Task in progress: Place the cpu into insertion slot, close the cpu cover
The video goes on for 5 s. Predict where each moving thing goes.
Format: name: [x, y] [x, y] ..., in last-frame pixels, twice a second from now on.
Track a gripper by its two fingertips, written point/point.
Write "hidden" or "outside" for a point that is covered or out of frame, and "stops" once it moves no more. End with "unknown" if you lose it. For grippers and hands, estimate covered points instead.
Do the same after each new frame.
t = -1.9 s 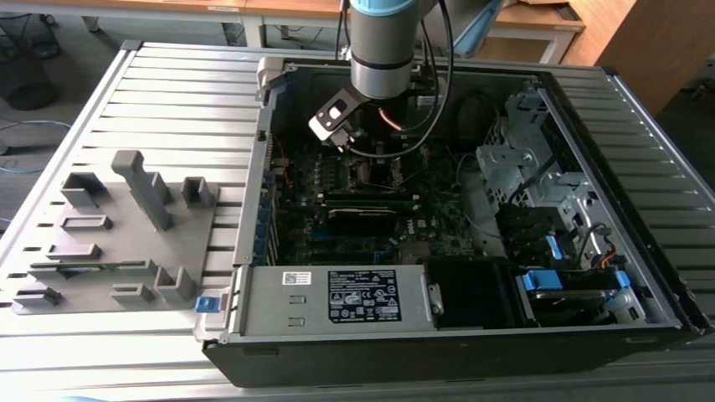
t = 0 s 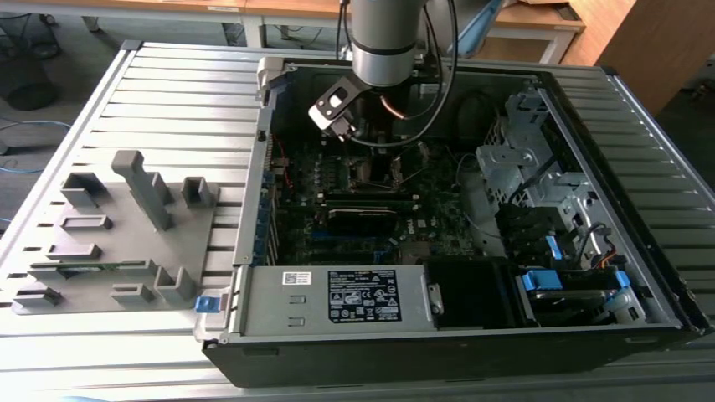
gripper: [377, 180]/[375, 157] [377, 178]/[375, 154] [377, 178]/[375, 154] [377, 175]/[375, 158] [376, 172]/[376, 162] [376, 168]/[376, 167] stops

